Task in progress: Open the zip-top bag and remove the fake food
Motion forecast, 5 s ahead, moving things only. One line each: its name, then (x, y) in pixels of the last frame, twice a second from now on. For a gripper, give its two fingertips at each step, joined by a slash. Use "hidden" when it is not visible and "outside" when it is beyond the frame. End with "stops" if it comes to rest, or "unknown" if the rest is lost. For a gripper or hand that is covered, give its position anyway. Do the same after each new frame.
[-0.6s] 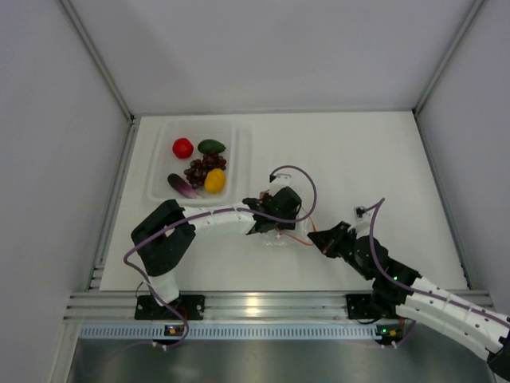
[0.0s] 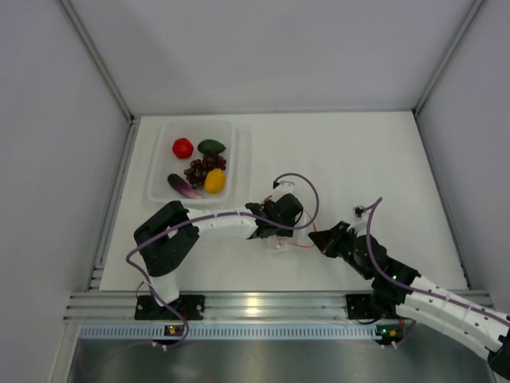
clear zip-top bag with orange zipper: (287, 227) (290, 221) (296, 216) (304, 213) (310, 203) (321, 180) (344, 170) (349, 171) stops
dark purple fake fruit: hidden hidden hidden hidden (188, 190) (196, 191) stops
robot's left gripper: (275, 226)/(289, 228) (288, 224)/(303, 231) (270, 209)/(285, 216) (209, 161)/(226, 157) (176, 176)/(200, 164) (173, 174)/(200, 163) (158, 196)/(187, 189) (147, 201)/(176, 192) (148, 200)/(178, 192) (151, 203)/(181, 196) (151, 203)/(181, 196)
robot's right gripper: (310, 234)/(310, 234) (306, 203)/(307, 203) (314, 209)/(314, 209) (323, 209)/(323, 209) (327, 193)/(327, 193) (335, 168)/(335, 168) (359, 160)/(359, 160) (329, 168)/(350, 165) (348, 158)/(383, 162) (363, 188)/(398, 189) (362, 196)/(396, 197)

